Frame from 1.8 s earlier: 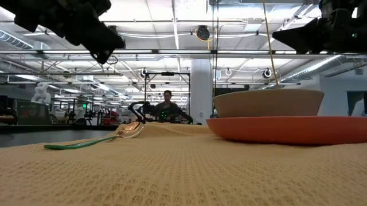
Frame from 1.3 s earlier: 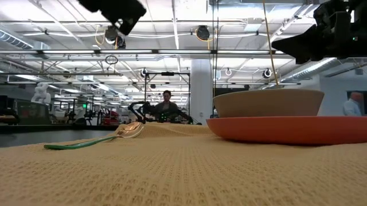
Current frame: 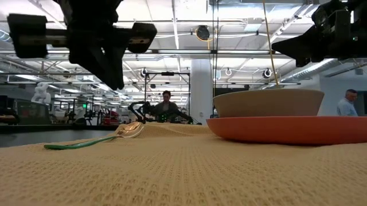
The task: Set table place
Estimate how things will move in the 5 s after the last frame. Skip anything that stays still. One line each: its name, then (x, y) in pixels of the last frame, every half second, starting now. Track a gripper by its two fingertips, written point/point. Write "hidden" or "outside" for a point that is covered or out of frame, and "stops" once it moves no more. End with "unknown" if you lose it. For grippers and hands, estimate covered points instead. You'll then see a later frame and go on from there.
left gripper: (119, 89)/(123, 88) (124, 95)/(131, 93) (110, 111)/(128, 106) (105, 115)/(126, 109) (108, 109)/(129, 102) (119, 94)/(143, 88) (118, 101)/(143, 96) (95, 124)/(119, 122) (92, 140)/(115, 138) (98, 136)/(121, 134) (102, 132)/(125, 130)

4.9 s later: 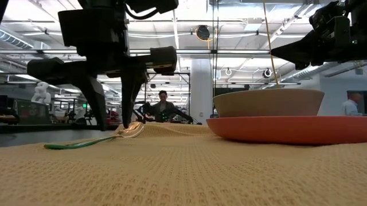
copper spoon with green handle: (101, 138) (101, 138) (101, 138) (101, 138) (101, 138) (103, 138) (104, 138) (104, 137) (106, 137) stops
left gripper: (103, 131)/(126, 129) (97, 134)/(120, 133) (103, 136)/(126, 134) (99, 136)/(122, 134) (99, 140)/(121, 141) (101, 140)/(123, 141) (104, 139)/(125, 138) (104, 138)/(126, 137) (106, 138)/(122, 137) stops

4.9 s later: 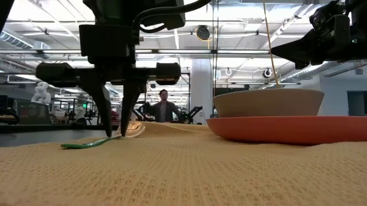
copper spoon with green handle: (108, 137) (108, 137) (108, 137) (108, 137) (115, 136) (119, 136) (137, 110) (175, 66) (217, 26) (240, 32) (283, 48)
left gripper: (110, 137)/(123, 137) (107, 140)/(121, 140) (108, 140)/(120, 140) (108, 140)/(119, 140) (113, 140)/(120, 141) (116, 140)/(122, 141) (135, 113)/(138, 113) (178, 58)/(181, 57) (227, 0)/(231, 0) (251, 6)/(254, 7) (293, 24)/(295, 26)

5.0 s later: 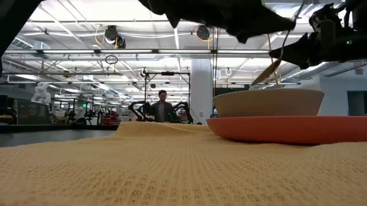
copper spoon with green handle: (283, 48) (283, 70) (284, 81) (290, 86) (295, 91) (299, 96) stops
left gripper: (293, 24)/(295, 26) (286, 68)/(287, 70) (285, 85)/(286, 86) (284, 89)/(285, 91) (282, 92)/(284, 95) (282, 95)/(285, 98) (285, 92)/(288, 96) outside outside (131, 40)/(131, 42) (109, 18)/(109, 20)
right gripper: (269, 55)/(270, 53) (269, 58)/(270, 55) (270, 59)/(270, 57) (270, 59)/(270, 56) (270, 59)/(270, 56) (270, 58)/(270, 56) (270, 59)/(270, 56) (270, 58)/(271, 55) (275, 45)/(275, 43) (279, 33)/(279, 30) (280, 27)/(280, 25)

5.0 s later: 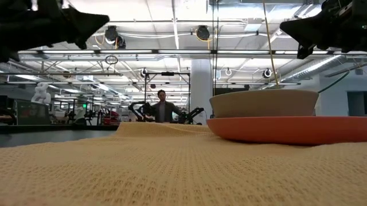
left gripper: (109, 18)/(109, 20) (105, 35)/(105, 38) (98, 43)/(98, 46) (92, 45)/(92, 48) (90, 47)/(90, 50) stops
right gripper: (280, 27)/(280, 25) (288, 17)/(288, 14) (292, 20)/(293, 17) (293, 27)/(293, 24) stops

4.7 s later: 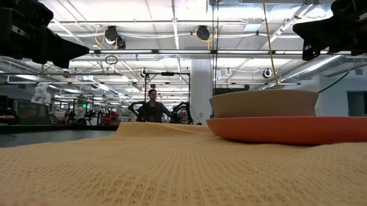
left gripper: (89, 49)/(89, 51) (89, 49)/(89, 51) (89, 49)/(89, 51) (89, 49)/(89, 51) (87, 22)/(87, 25) (87, 22)/(87, 25) (87, 31)/(87, 33) (88, 39)/(88, 41) stops

